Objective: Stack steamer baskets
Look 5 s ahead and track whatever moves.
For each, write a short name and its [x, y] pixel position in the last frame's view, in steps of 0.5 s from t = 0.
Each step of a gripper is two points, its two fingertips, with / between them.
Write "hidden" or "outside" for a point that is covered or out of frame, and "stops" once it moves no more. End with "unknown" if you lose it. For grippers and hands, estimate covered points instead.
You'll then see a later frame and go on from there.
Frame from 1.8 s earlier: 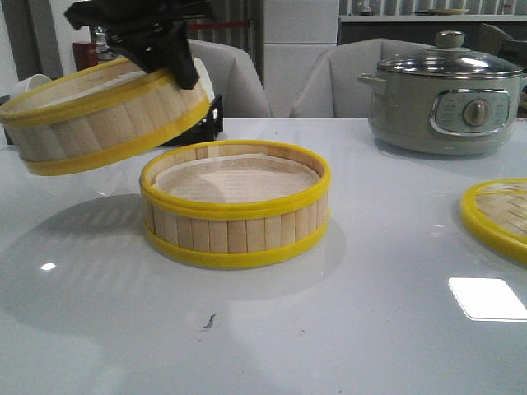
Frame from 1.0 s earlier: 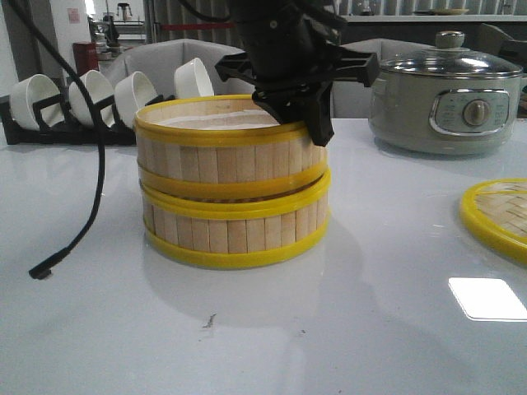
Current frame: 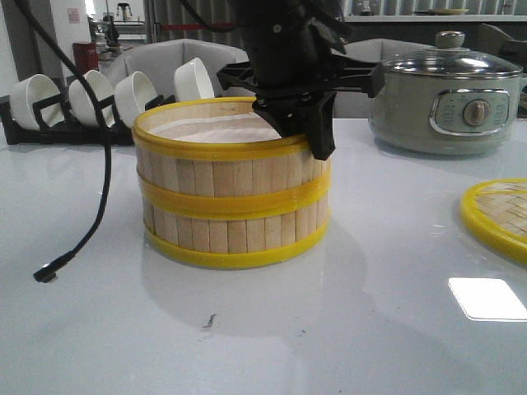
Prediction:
left gripper: [303, 153]/[324, 157] [299, 133]/[327, 138] [295, 113]/[330, 119] [295, 33]/[318, 36] outside outside outside outside outside outside outside

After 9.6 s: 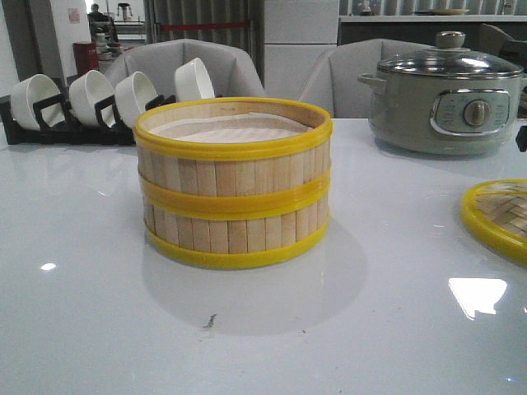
woven steamer lid with yellow rim: [509, 219] [509, 219] [504, 188] [499, 156] [417, 83] [262, 94] [232, 107] [234, 117] stops
right gripper: outside outside outside [511, 121]/[525, 123] [410, 53]/[435, 51] [255, 61]/[282, 62] [224, 74]/[250, 75] [224, 84]/[249, 84] [221, 86]/[247, 86] [221, 87]/[246, 87] outside

